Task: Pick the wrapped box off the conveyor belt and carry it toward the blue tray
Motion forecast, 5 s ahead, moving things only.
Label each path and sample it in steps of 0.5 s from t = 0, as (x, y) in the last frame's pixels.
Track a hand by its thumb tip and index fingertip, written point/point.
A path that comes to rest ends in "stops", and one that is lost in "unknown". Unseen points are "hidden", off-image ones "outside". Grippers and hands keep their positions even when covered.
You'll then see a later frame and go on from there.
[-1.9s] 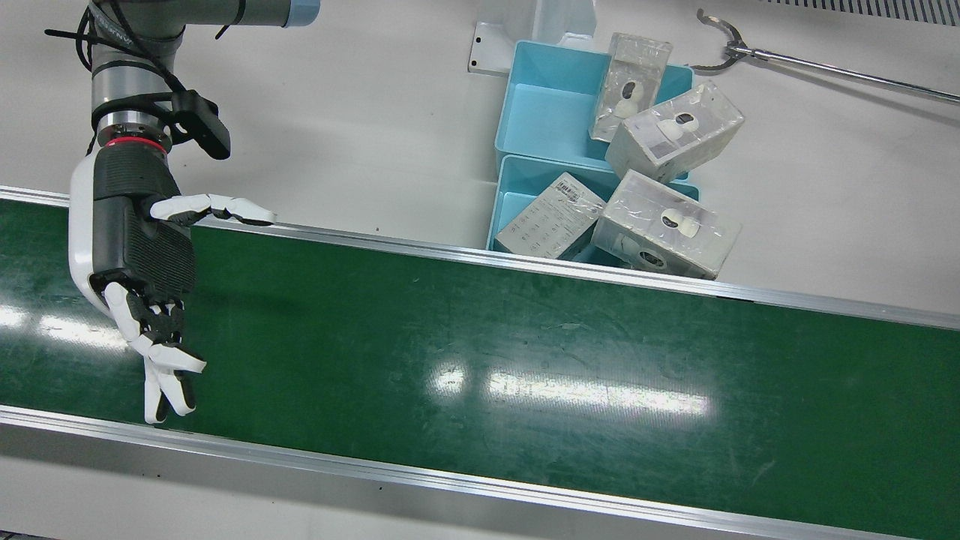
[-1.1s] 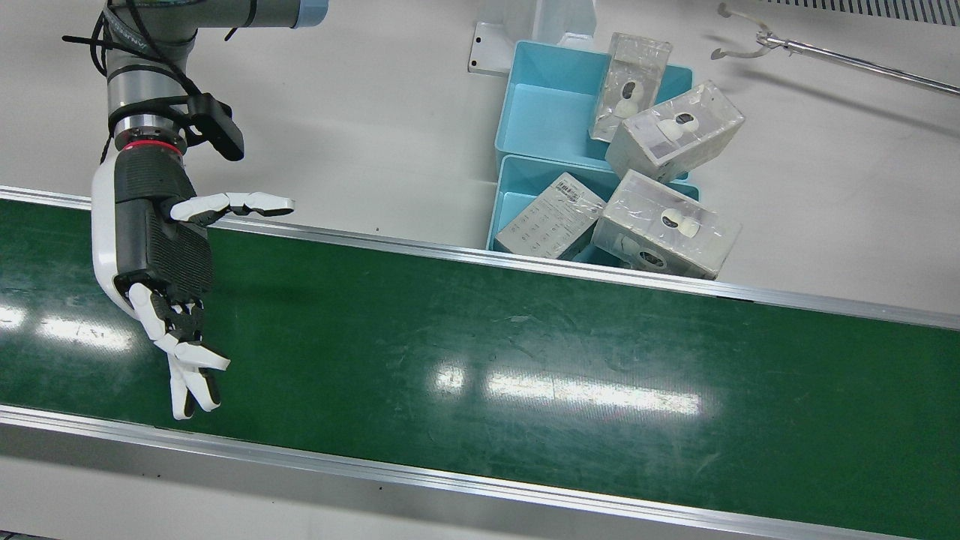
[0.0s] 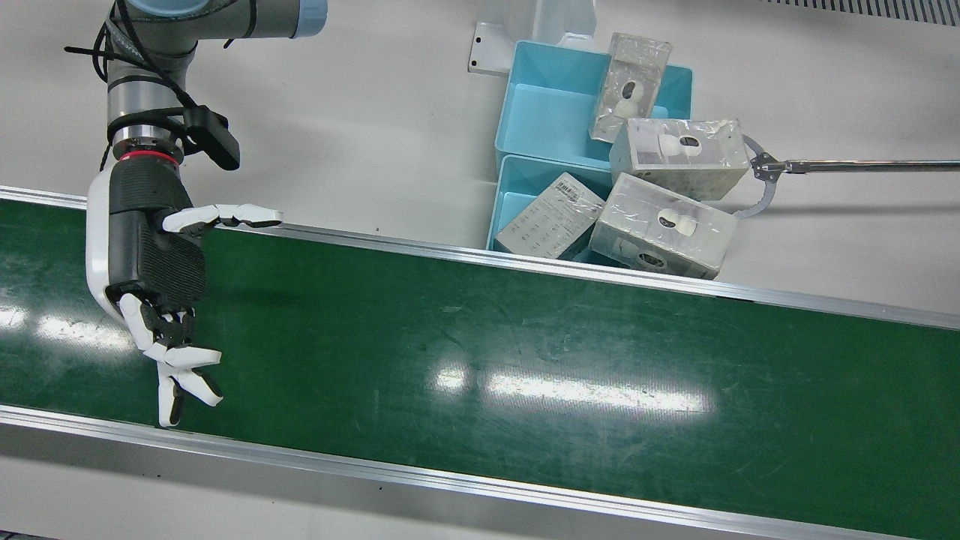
wrapped white box: hidden hidden hidden (958, 418) (952, 417) (942, 415) (932, 413) (914, 409) (892, 403) (868, 398) (834, 392)
wrapped printed box: (679, 158) hidden hidden (919, 285) stops
wrapped printed box: (663, 229) (663, 229) (663, 229) (663, 229) (688, 215) (731, 189) (773, 163) (859, 179) (930, 209) (913, 203) (912, 202)
metal reacher tool: (840, 166) hidden hidden (845, 216) (856, 204) (875, 183) (894, 162) hidden hidden (811, 79) (810, 84)
five-fingered robot hand: (281, 218)/(221, 357) (275, 203)/(222, 319) (269, 189)/(223, 281) (288, 189)/(234, 329) (303, 193)/(240, 374) stops

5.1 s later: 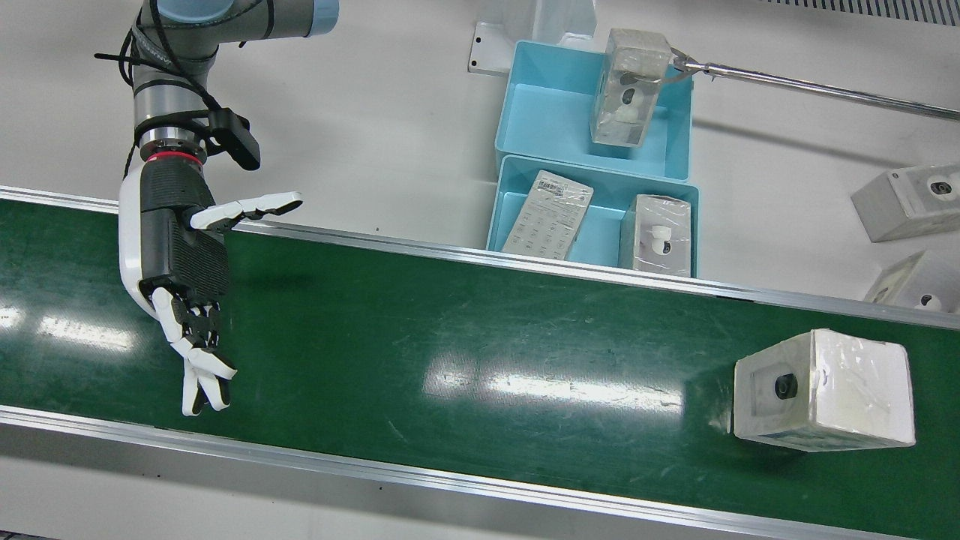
wrapped white box: (825, 390) (786, 386) (749, 380) (712, 374) (674, 369) (636, 364) (598, 358) (560, 353) (522, 347) (484, 342) (444, 337)
wrapped printed box: (631, 85) (880, 72) hidden hidden hidden (941, 235) stops
wrapped box with text label: (547, 220) (547, 220) (547, 220) (547, 220) (547, 220) (547, 220) (545, 221) (540, 222) (546, 234) (554, 242) (562, 245)
metal reacher tool: (810, 85) hidden hidden (870, 124) (827, 146) (784, 169) (759, 176) (747, 173) (748, 186) (750, 198) (752, 210)
five-fingered robot hand: (302, 198)/(234, 375) (313, 201)/(252, 368) (316, 204)/(258, 367) (318, 207)/(262, 367) (318, 209)/(261, 369) (318, 211)/(260, 372) (316, 217)/(256, 376) (312, 226)/(251, 381) (310, 228)/(247, 384) stops

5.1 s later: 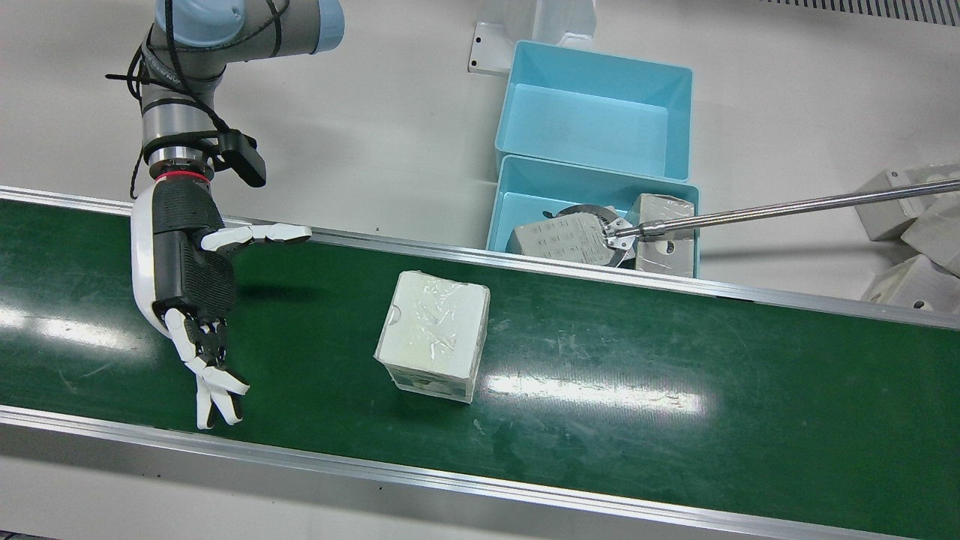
wrapped white box: (434, 336) (397, 331) (360, 326) (323, 321) (312, 314) (308, 306) (353, 277) (480, 211) (608, 144) (593, 173) (571, 208)
wrapped box with text label: (564, 246) (813, 160) hidden hidden hidden hidden hidden hidden hidden hidden hidden
metal reacher tool: (753, 213) (894, 136) (934, 120) (949, 120) (912, 106) (861, 89) (828, 78) stops
five-fingered robot hand: (310, 233)/(247, 390) (310, 241)/(247, 395) (311, 245)/(248, 398) (312, 248)/(249, 400) (303, 249)/(271, 386) (292, 248)/(299, 367) (328, 226)/(364, 329) (443, 168)/(494, 257) (559, 109)/(624, 185) (582, 94)/(638, 199) (601, 82)/(647, 218)

